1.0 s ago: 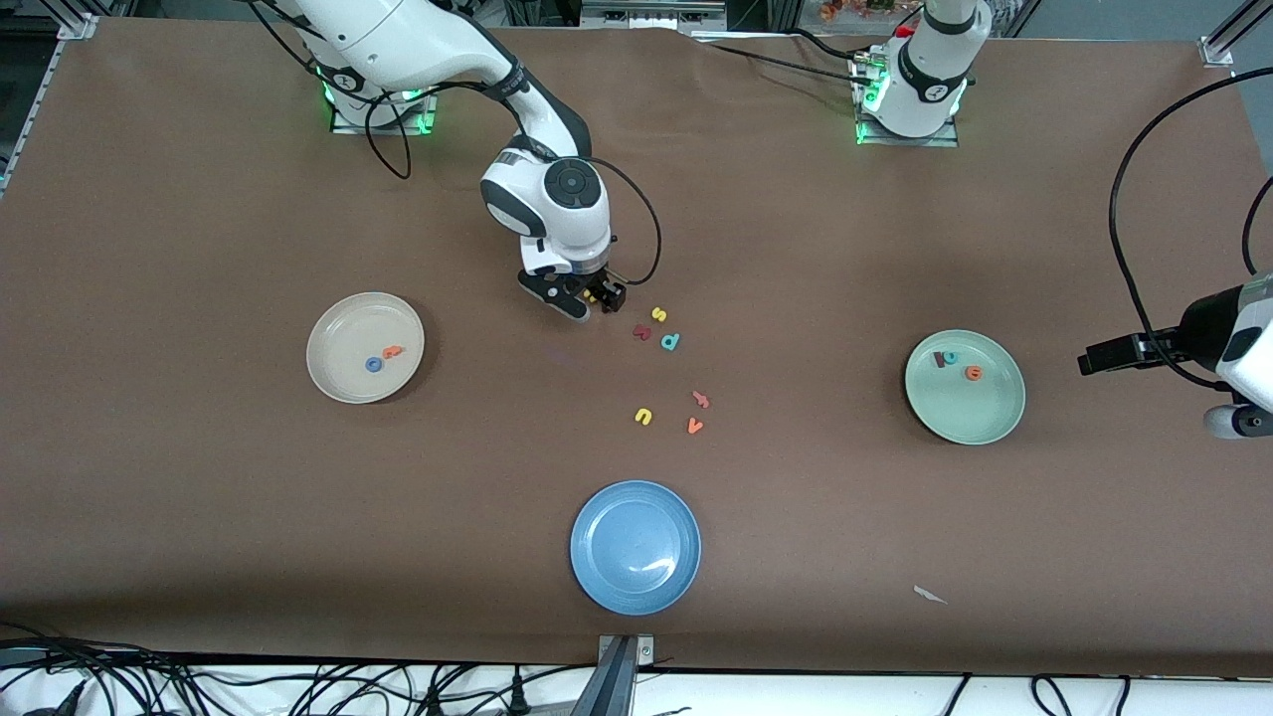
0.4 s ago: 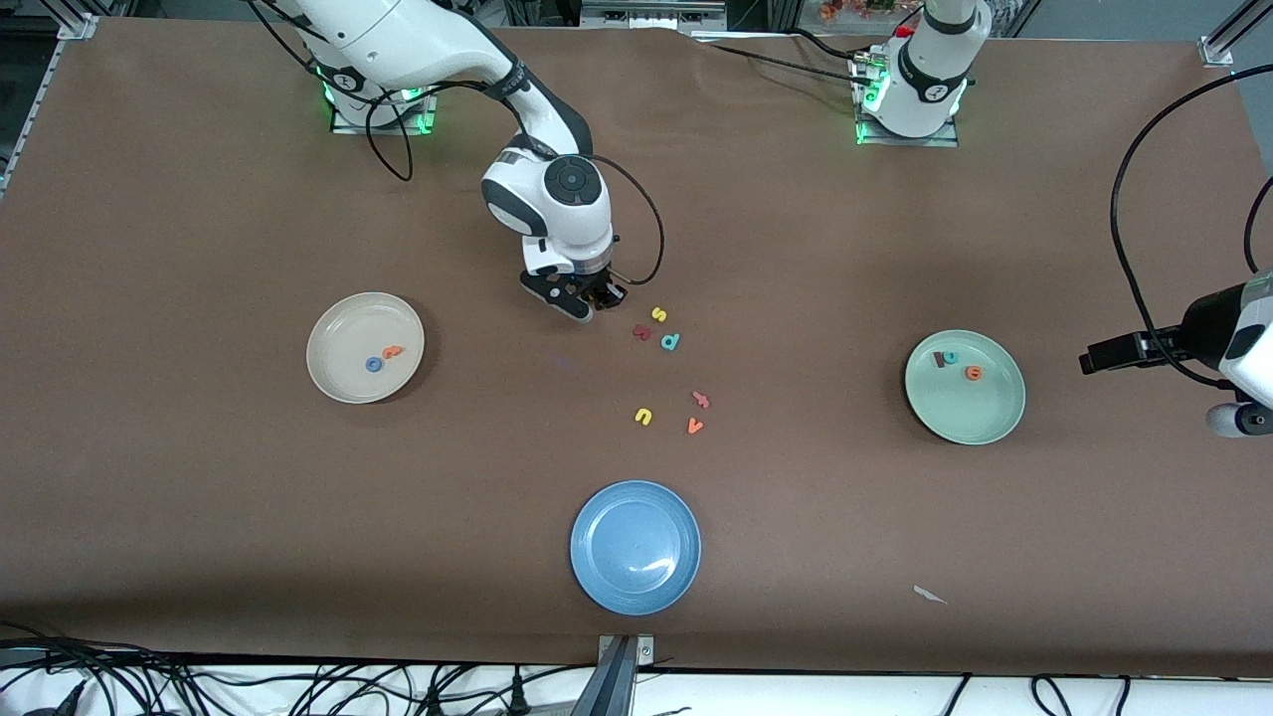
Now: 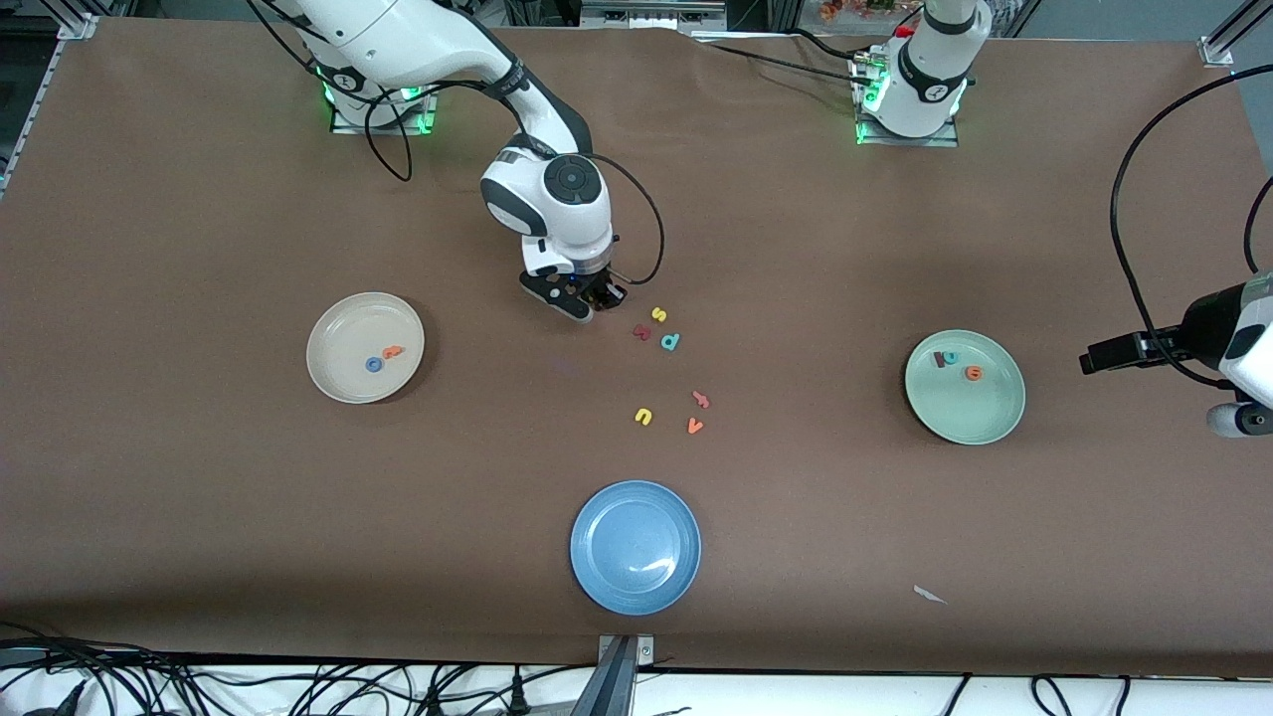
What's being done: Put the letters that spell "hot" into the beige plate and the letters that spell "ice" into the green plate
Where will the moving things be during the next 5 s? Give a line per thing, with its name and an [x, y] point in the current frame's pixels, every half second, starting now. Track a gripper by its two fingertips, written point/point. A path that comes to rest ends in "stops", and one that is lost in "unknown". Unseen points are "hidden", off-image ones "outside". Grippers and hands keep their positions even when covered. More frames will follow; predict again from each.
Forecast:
robot's right gripper: [586, 300]/[597, 307] [529, 322]/[542, 327] [443, 313]/[459, 315] [356, 306]/[373, 305] [326, 306]/[362, 304] [311, 307]/[370, 304] [291, 301]/[355, 300] [225, 270]/[295, 274] [176, 262]/[247, 264] [149, 248]/[225, 250] [149, 254]/[224, 256]

